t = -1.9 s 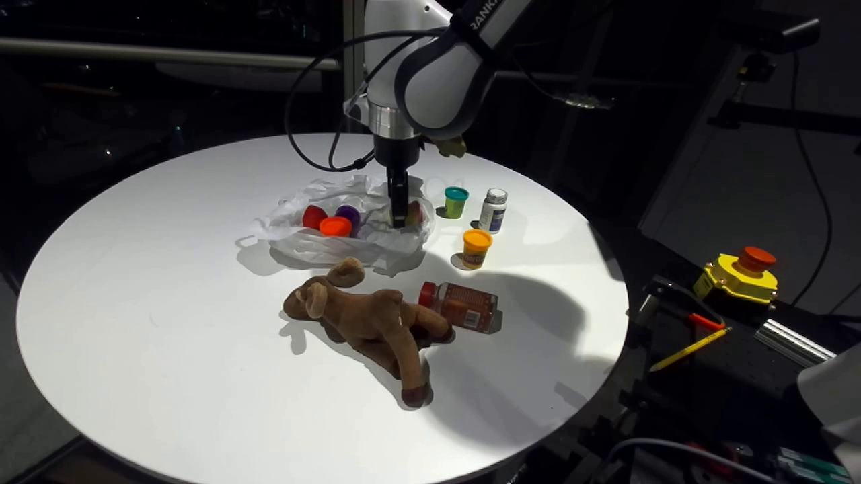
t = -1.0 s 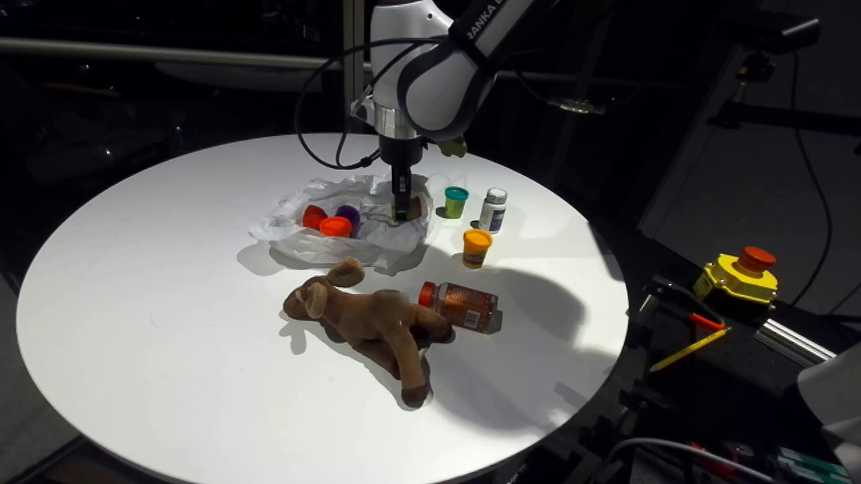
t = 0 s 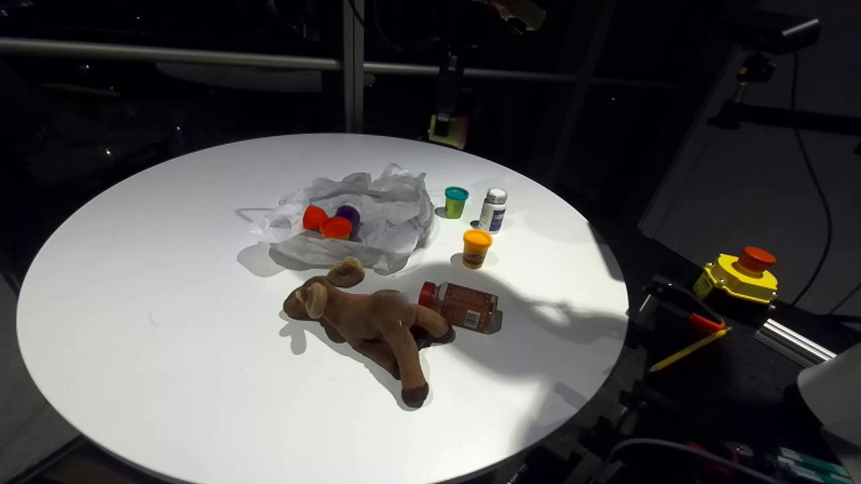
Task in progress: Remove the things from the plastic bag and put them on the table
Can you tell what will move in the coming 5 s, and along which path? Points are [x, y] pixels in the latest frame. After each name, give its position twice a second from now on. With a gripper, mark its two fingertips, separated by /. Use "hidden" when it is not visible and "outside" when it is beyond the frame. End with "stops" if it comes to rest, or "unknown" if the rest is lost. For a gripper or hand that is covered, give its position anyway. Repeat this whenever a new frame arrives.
yellow tub with pink lid: [448, 130] [489, 180] [504, 215] [512, 236] [511, 246] stops
gripper: [443, 129]/[442, 136] [483, 179]/[479, 189] [503, 211]/[498, 223] [510, 230]/[502, 242] [508, 212]/[488, 235] [472, 153]/[438, 171] [440, 171]/[394, 183] [399, 193]/[348, 191] [374, 209]/[326, 200] [364, 222]/[326, 213] [358, 220]/[337, 215]

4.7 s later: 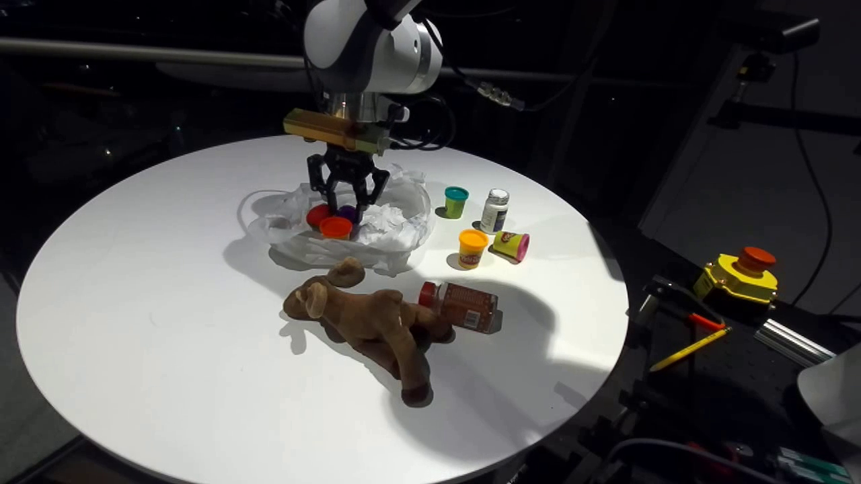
purple plastic toy: [347, 221] [350, 221] [352, 221] [349, 217] [347, 215] [347, 215] [343, 210] [336, 182] [351, 194] [368, 210] [383, 223]
red toy strawberry: [319, 216] [312, 216] [305, 215] [303, 215] [301, 215] [301, 215] [301, 215] [296, 216] [306, 216] [317, 215] [327, 214]
yellow tub with red lid: [335, 234] [335, 234] [335, 234] [335, 234] [335, 234] [335, 234] [335, 232] [331, 226] [339, 230] [348, 235] [355, 239]
white plastic bag: [348, 221] [348, 221] [347, 221] [345, 220] [343, 219] [343, 219] [341, 217] [334, 211] [345, 215] [357, 219] [367, 223]
gripper: [360, 221]/[334, 215] [358, 220]/[337, 215] [371, 232]/[338, 225] [362, 228]/[341, 223] [368, 218]/[328, 209] [363, 219]/[332, 212] [357, 217]/[335, 211] [348, 184]/[325, 178] [374, 203]/[350, 201] [401, 224]/[373, 224] [408, 216]/[361, 217]

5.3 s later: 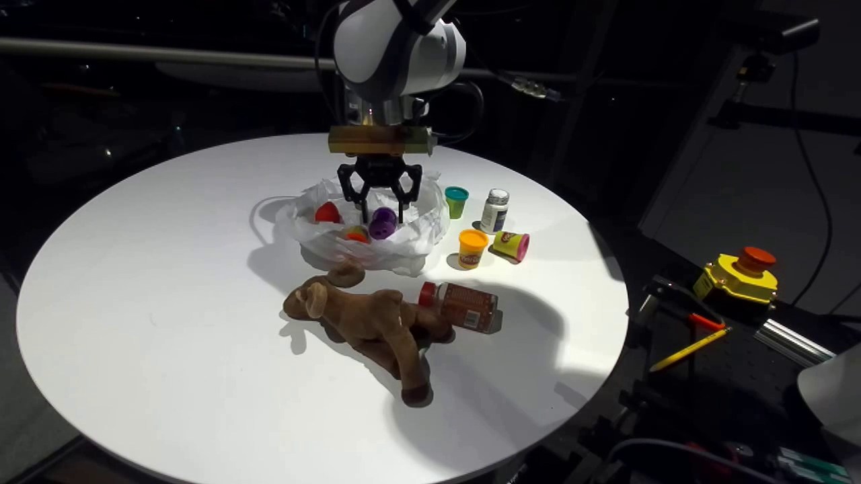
purple plastic toy: [383, 223] [381, 218] [370, 164] [438, 192] [479, 233] [514, 278] [500, 281] [475, 274] stops
gripper: [401, 220]/[368, 220] [394, 219]/[371, 220] [385, 159]/[359, 159] [443, 171]/[418, 176] [522, 247]/[510, 264] [530, 273]/[522, 293] [500, 260]/[489, 276] [484, 252]/[462, 277] [454, 208]/[415, 226] [384, 182]/[337, 193] [358, 206]/[313, 218]

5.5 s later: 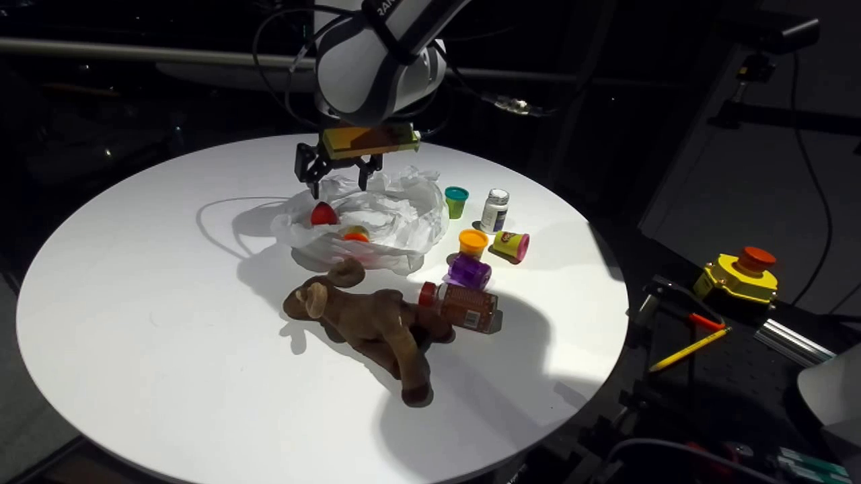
red toy strawberry: [323, 215] [323, 215] [323, 215] [330, 214] [330, 214] [330, 207] [339, 188] [405, 169] [477, 170] [516, 187] [514, 194]
gripper: [360, 187]/[317, 196] [353, 190]/[309, 198] [352, 198]/[310, 205] [342, 208]/[322, 212] [348, 216]/[321, 221] [343, 213]/[321, 217] [353, 191]/[330, 195] [421, 165]/[399, 171] [492, 174]/[473, 182] [538, 183]/[521, 193] [552, 191]/[534, 198]

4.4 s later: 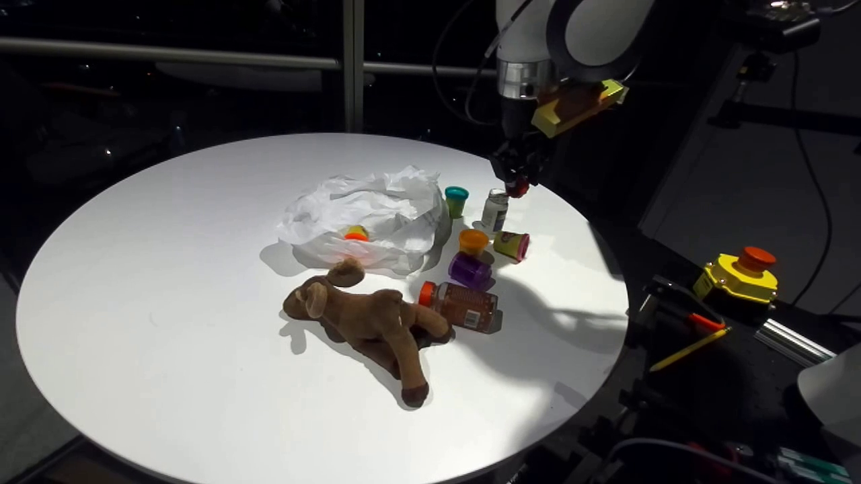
red toy strawberry: [517, 186] [515, 193] [513, 200] [511, 207] stops
white pill bottle: [494, 210] [488, 207] [482, 205] stops
gripper: [531, 184]/[514, 194] [551, 185]/[534, 194] [543, 213]/[524, 218] [527, 187]/[498, 191] [519, 141]/[479, 143] [446, 143]/[402, 149] [414, 206]/[364, 214] [398, 221]/[346, 223] [394, 222]/[342, 221] [392, 226]/[341, 225] [380, 237]/[343, 237]

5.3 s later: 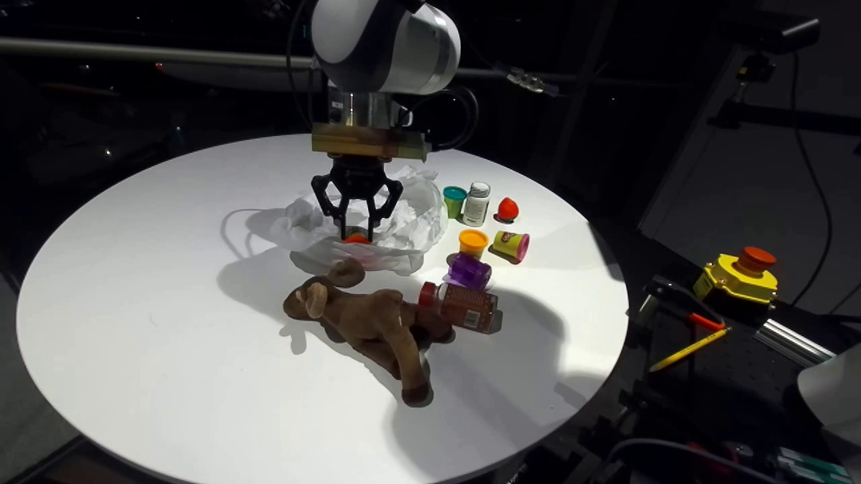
yellow tub with red lid: [357, 242] [358, 243] [360, 244] [363, 245] [363, 245] [363, 245] [365, 245] [359, 222] [390, 190] [438, 162] [463, 168]
gripper: [370, 239]/[346, 239] [350, 226]/[349, 226] [352, 224]/[340, 224] [365, 234]/[321, 236] [376, 221]/[323, 223] [388, 231]/[337, 235] [382, 244]/[353, 247] [375, 233]/[350, 235] [383, 147]/[358, 144] [449, 160]/[428, 160] [473, 163]/[454, 163]

